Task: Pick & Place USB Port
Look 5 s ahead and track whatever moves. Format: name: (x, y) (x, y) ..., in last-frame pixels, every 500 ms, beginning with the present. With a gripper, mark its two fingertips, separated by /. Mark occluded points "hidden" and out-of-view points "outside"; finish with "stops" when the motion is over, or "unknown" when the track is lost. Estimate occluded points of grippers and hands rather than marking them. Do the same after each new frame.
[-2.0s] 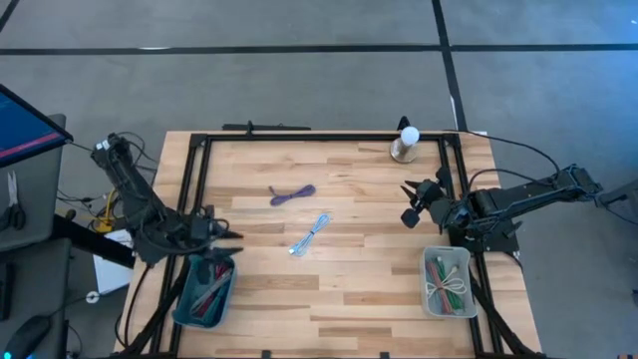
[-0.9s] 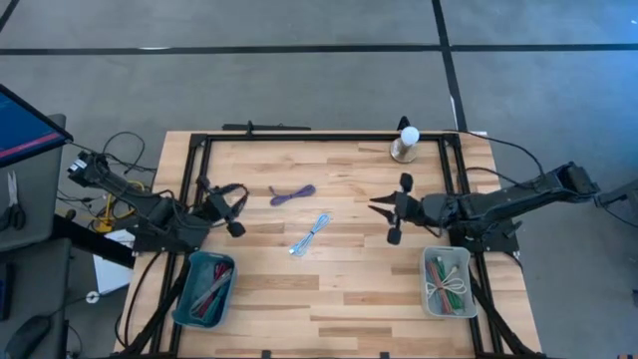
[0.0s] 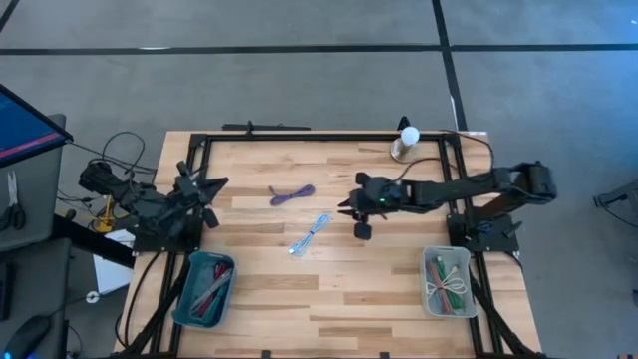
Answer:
purple bundled USB cable: (293, 194) (293, 194) (293, 194) (293, 194) (293, 195) (293, 195) (294, 193) (295, 190) (302, 182) (349, 176) (380, 193)
robot's right gripper: (338, 211)/(338, 207) (317, 205)/(318, 198) (308, 202)/(309, 194) (303, 203)/(303, 195) (304, 199)/(305, 191) (307, 198)/(308, 192) (307, 202)/(307, 198) (301, 192)/(301, 192) (314, 186)/(314, 186) (358, 175)/(358, 175) (396, 196)/(396, 196)

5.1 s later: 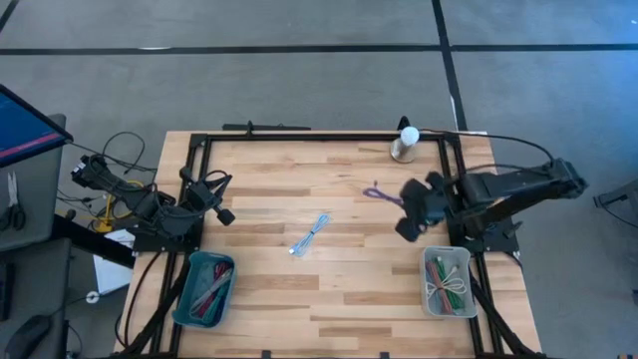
purple bundled USB cable: (386, 197) (415, 238) (437, 276) (444, 278) (445, 283) stops
robot's right gripper: (401, 205)/(401, 205) (430, 246)/(430, 246) (460, 280)/(460, 280) (469, 283)/(469, 283) (459, 289)/(459, 289) (449, 302)/(449, 302) (452, 300)/(457, 295) (407, 268)/(409, 261) (352, 239)/(352, 232) (330, 231)/(329, 222) (318, 235)/(315, 225)

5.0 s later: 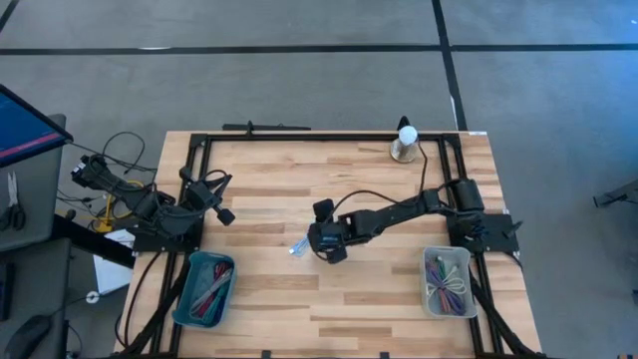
light blue bundled USB cable: (309, 235) (309, 235) (309, 236) (309, 231) (309, 226) (342, 219) (390, 227) (420, 250) (440, 270) (447, 278) (447, 281)
robot's right gripper: (318, 235)/(315, 225) (314, 233)/(312, 224) (315, 235)/(313, 228) (312, 231)/(312, 231) (316, 223)/(316, 223) (350, 219)/(350, 219) (398, 234)/(398, 234) (429, 257)/(429, 257) (448, 276)/(448, 276) (458, 284)/(458, 284) (451, 285)/(453, 284)

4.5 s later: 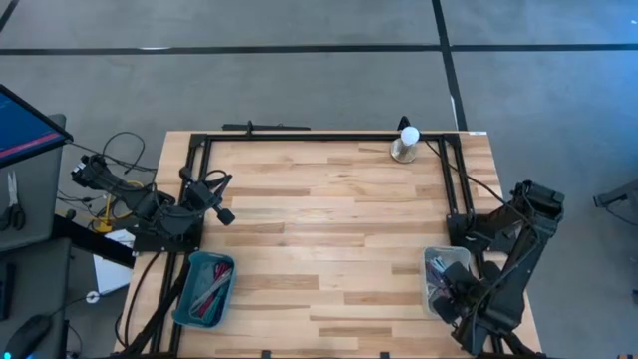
robot's left gripper: (232, 175)/(232, 176) (232, 175)/(232, 176) (232, 175)/(232, 176) (232, 175)/(232, 176) (232, 175)/(232, 176) (232, 175)/(232, 176) (241, 187)/(241, 187) (252, 221)/(252, 222) (252, 221)/(252, 222) (253, 226)/(253, 226) (261, 230)/(261, 231)
robot's right gripper: (458, 284)/(458, 284) (451, 285)/(453, 284) (447, 284)/(453, 280) (435, 276)/(440, 271) (405, 244)/(409, 236) (404, 213)/(408, 206) (412, 196)/(416, 189) (420, 196)/(421, 193) (417, 207)/(417, 206) (408, 217)/(409, 216) (360, 228)/(360, 227)

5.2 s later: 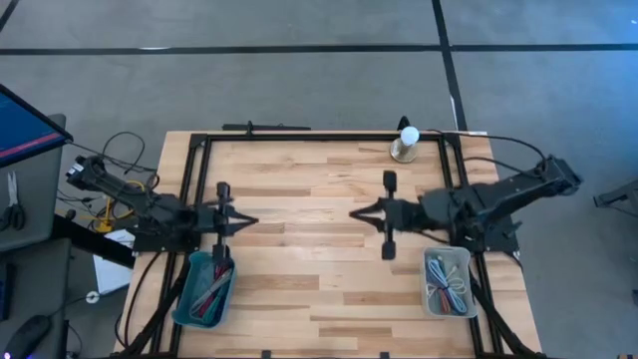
robot's left gripper: (259, 221)/(259, 222) (260, 191)/(260, 192) (239, 178)/(239, 178) (208, 177)/(208, 178) (209, 180)/(209, 180) (209, 180)/(209, 180) (211, 181)/(211, 182) (232, 198)/(232, 198) (248, 207)/(248, 208) (252, 213)/(252, 214) (253, 216)/(253, 216)
robot's right gripper: (352, 217)/(352, 216) (351, 192)/(351, 191) (388, 179)/(388, 178) (408, 174)/(408, 173) (434, 170)/(434, 169) (474, 169)/(474, 168) (477, 175)/(477, 175) (447, 189)/(447, 188) (424, 198)/(423, 198) (409, 205)/(409, 204) (403, 206)/(403, 205)

